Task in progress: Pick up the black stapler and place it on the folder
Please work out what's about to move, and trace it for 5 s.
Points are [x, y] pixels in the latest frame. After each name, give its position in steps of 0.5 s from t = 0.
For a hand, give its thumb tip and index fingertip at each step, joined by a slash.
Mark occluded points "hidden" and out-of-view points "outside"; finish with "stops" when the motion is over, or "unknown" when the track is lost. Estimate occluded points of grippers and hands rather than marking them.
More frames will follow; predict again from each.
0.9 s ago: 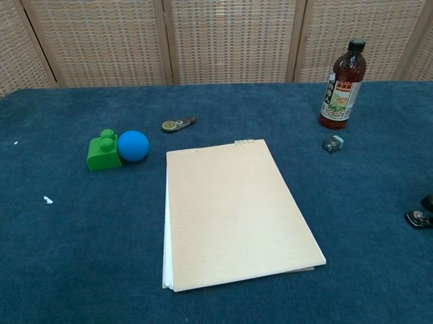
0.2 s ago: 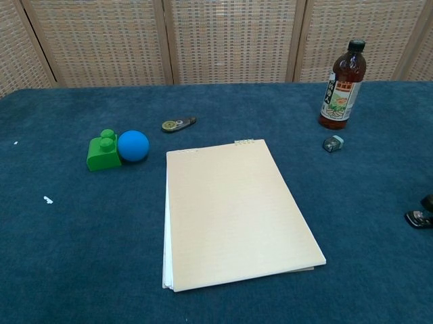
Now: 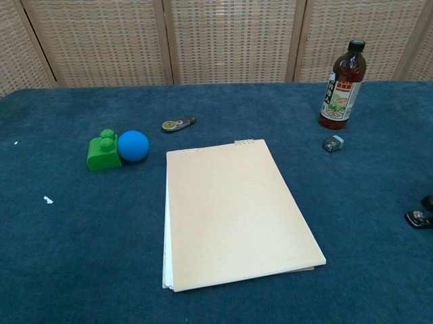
black stapler: [428, 214] [428, 214] [428, 214] [428, 214] [428, 214] [427, 215] [419, 206] [381, 189] [298, 192] [221, 214] [205, 227]
five-fingered robot hand: outside outside outside [422, 178]/[416, 142] [427, 191]/[413, 160] [431, 205]/[419, 188] [424, 205]/[413, 195] [383, 192]/[366, 179] [293, 198]/[277, 181] [209, 223]/[197, 202] [195, 233]/[181, 206]

